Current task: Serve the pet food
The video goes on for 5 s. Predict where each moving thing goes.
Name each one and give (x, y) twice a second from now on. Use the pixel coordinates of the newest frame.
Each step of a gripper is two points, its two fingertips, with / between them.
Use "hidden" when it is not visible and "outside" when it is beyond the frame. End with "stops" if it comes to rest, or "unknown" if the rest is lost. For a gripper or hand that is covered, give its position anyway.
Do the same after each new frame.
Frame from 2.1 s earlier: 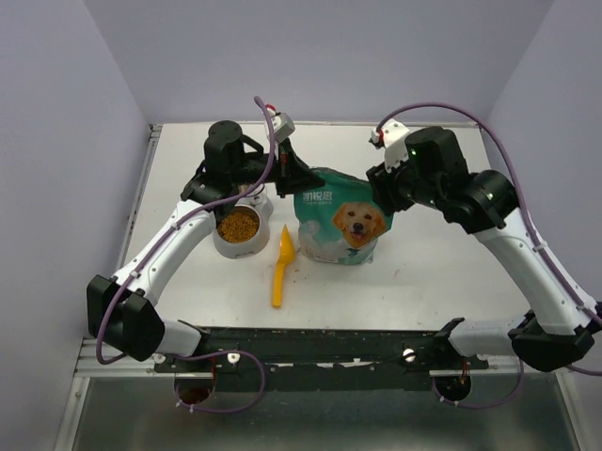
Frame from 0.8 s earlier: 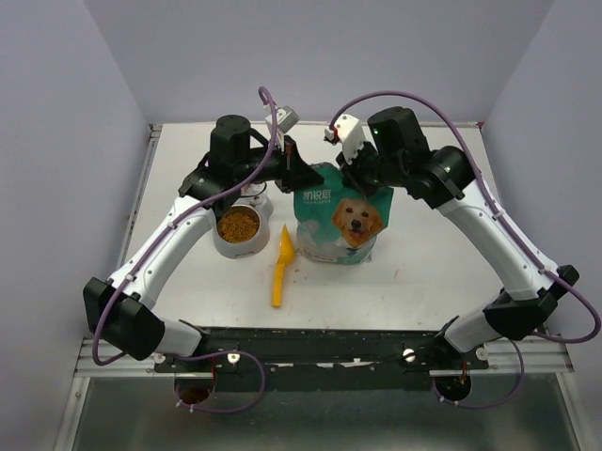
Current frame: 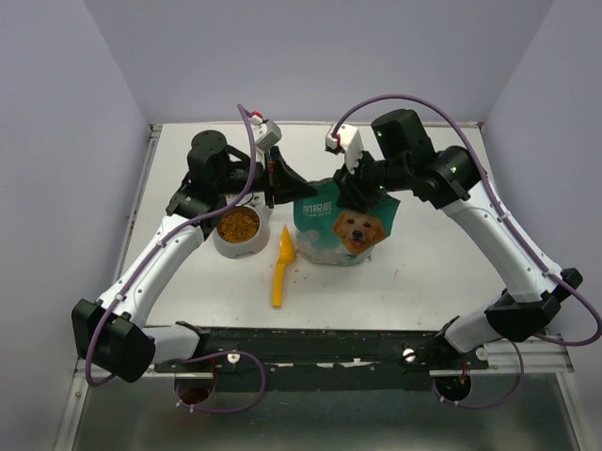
robot's left gripper: (318, 191)/(318, 191) (316, 190)/(316, 190) (312, 189)/(312, 189) (309, 181)/(311, 188) (316, 182)/(317, 184) (311, 180)/(311, 180) (311, 172)/(311, 172) stops
robot's right gripper: (337, 204)/(343, 192) (331, 195)/(331, 195) (328, 203)/(328, 203) (334, 200)/(334, 200) (335, 197)/(335, 197) (327, 203)/(327, 203) (350, 203)/(358, 198) (354, 196)/(354, 196) (369, 201)/(369, 201) (371, 204)/(375, 201) (369, 207)/(376, 201)

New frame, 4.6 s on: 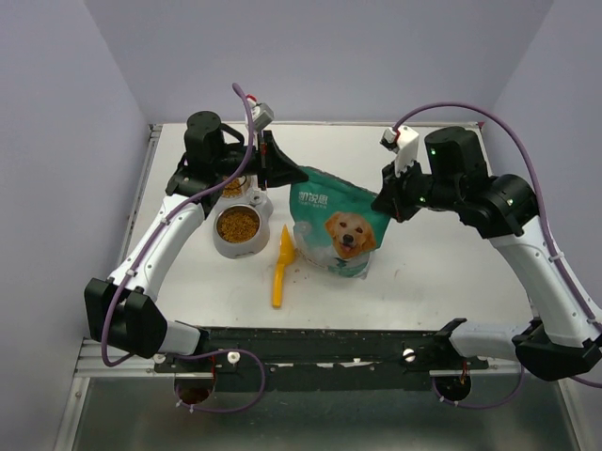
robot's left gripper: (308, 174)/(308, 174) (308, 173)/(308, 173) (308, 173)/(308, 173) (308, 172)/(308, 172) (308, 172)/(308, 172) (308, 175)/(308, 175) (307, 175)/(307, 175) (309, 177)/(311, 184) (319, 180)/(319, 180) (314, 177)/(314, 177) (315, 169)/(315, 169)
robot's right gripper: (374, 203)/(374, 203) (358, 208)/(373, 195) (325, 196)/(336, 184) (341, 183)/(341, 183) (344, 183)/(344, 183) (323, 195)/(331, 184) (321, 184)/(321, 184) (322, 188)/(322, 188) (326, 190)/(329, 185) (345, 183)/(351, 177) (345, 180)/(345, 180)

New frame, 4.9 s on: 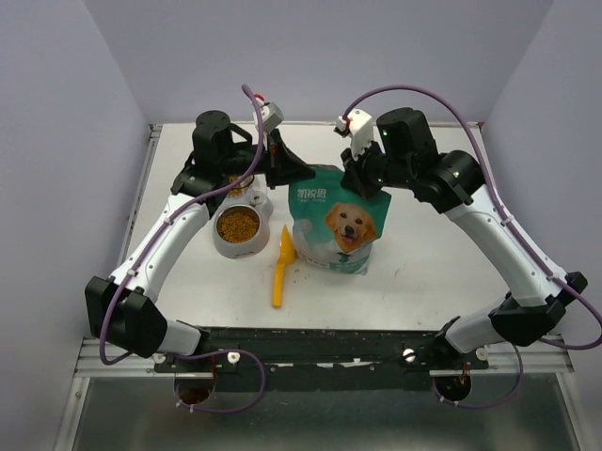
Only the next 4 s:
robot's left gripper: (315, 170)/(315, 170) (316, 167)/(316, 167) (316, 168)/(316, 168) (316, 169)/(316, 169) (315, 171)/(315, 171) (313, 171)/(313, 171) (306, 165)/(309, 174) (293, 151)/(301, 164) (202, 107)/(234, 111)
robot's right gripper: (344, 182)/(344, 182) (351, 177)/(356, 173) (360, 178)/(360, 178) (372, 179)/(372, 179) (381, 183)/(381, 183) (370, 193)/(392, 178) (347, 190)/(370, 169) (348, 169)/(375, 152) (459, 125)/(502, 134)

